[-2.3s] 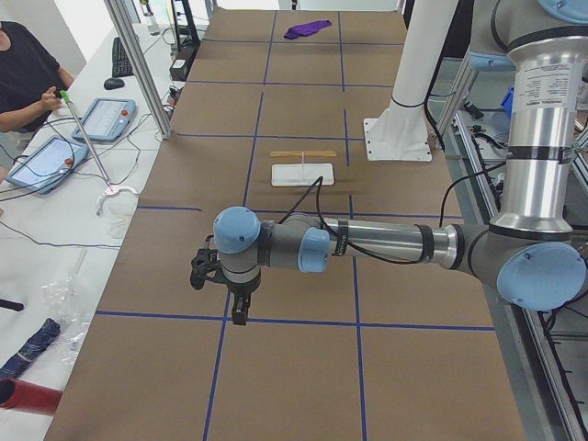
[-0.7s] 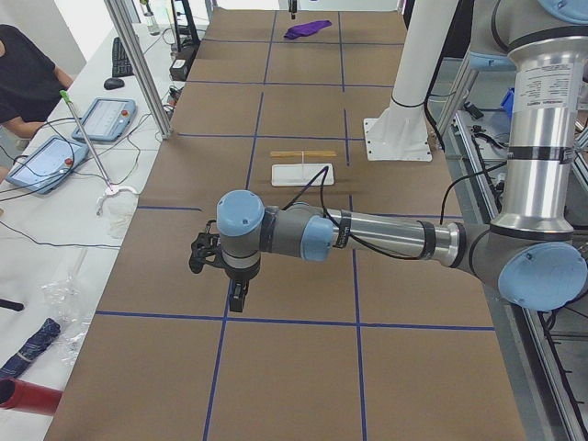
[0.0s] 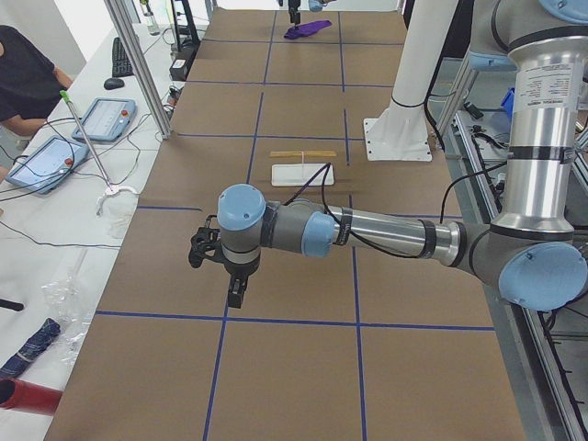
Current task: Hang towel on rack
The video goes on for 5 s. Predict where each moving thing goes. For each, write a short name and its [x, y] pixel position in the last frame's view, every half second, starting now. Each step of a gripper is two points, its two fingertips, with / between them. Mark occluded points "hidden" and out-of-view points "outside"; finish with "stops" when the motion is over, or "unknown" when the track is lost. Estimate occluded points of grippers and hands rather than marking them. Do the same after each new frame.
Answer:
purple towel: [307, 28] [307, 28] [307, 28] [302, 28] [297, 28] [286, 25] [268, 30] [250, 36] [241, 42] [254, 51] [267, 60]
robot's left gripper: [238, 302]/[246, 269] [238, 303]/[246, 270] [238, 302]/[246, 270] [238, 304]/[246, 271] [238, 304]/[246, 271] [235, 301]/[244, 269] [227, 294]/[239, 263] [204, 261]/[222, 234] [204, 204]/[218, 179] [228, 146]/[232, 121] [248, 107]/[242, 82]
robot's right gripper: [296, 30]/[292, 23] [300, 33]/[296, 26] [304, 33]/[299, 26] [303, 33]/[300, 29] [299, 32]/[298, 31] [285, 20]/[285, 20] [253, 2]/[252, 1] [236, 16]/[235, 15] [240, 37]/[239, 36] [257, 44]/[256, 43] [268, 52]/[267, 51]

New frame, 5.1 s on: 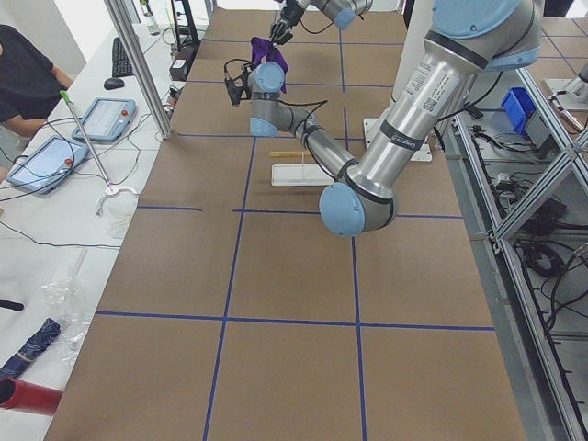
purple towel: [269, 62] [270, 63] [272, 63] hidden hidden hidden [285, 85] [280, 86] [273, 88] [271, 91] [289, 98]
robot's left gripper: [252, 102]/[244, 77] [265, 83]/[253, 61] [266, 80]/[252, 60] [267, 74]/[254, 54] [271, 68]/[262, 54] [268, 60]/[268, 60] [268, 60]/[268, 59] [268, 59]/[268, 59] [268, 56]/[267, 56] [263, 53]/[263, 53] [276, 64]/[276, 64]
robot's right gripper: [269, 53]/[268, 52] [274, 56]/[273, 55] [277, 56]/[276, 56] [278, 57]/[276, 56] [278, 58]/[277, 57] [281, 58]/[276, 55] [289, 56]/[278, 49] [303, 47]/[292, 42] [311, 31]/[303, 27] [301, 22]/[297, 15] [302, 17]/[297, 7]

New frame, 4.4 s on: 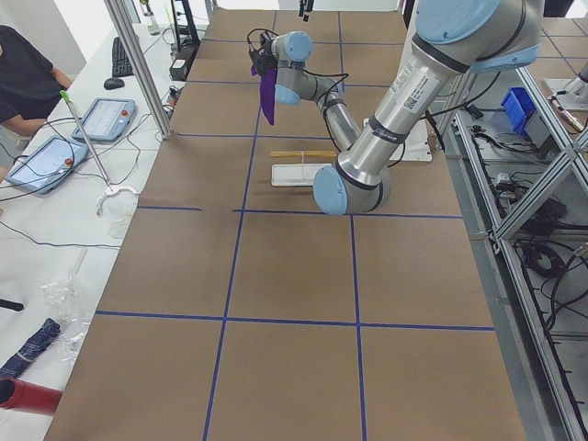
purple towel: [267, 90] [285, 97] [303, 103] [303, 119] [298, 138] [292, 156] [287, 164] [284, 167] [286, 168] stops
robot's left gripper: [263, 53]/[263, 53] [272, 61]/[271, 60] [292, 77]/[292, 77] [297, 99]/[297, 98] [287, 127]/[287, 127] [279, 156]/[279, 156] [277, 176]/[277, 175] [279, 185]/[276, 175] [283, 182]/[278, 163] [274, 177]/[273, 158] [257, 193]/[263, 174]
robot's right gripper: [303, 21]/[299, 16] [302, 18]/[297, 8] [302, 16]/[298, 7] [300, 17]/[297, 9] [300, 17]/[296, 9] [300, 17]/[296, 9] [299, 16]/[296, 8] [299, 16]/[296, 7] [299, 16]/[296, 7] stops

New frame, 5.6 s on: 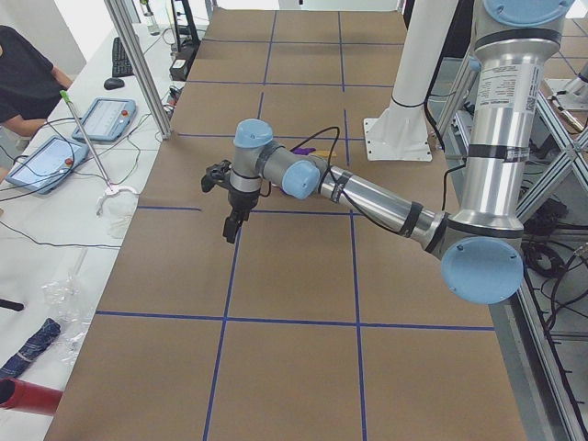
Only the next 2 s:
robot's left gripper: [227, 258]/[241, 236] [230, 311]/[243, 282] [243, 320]/[253, 289] stops

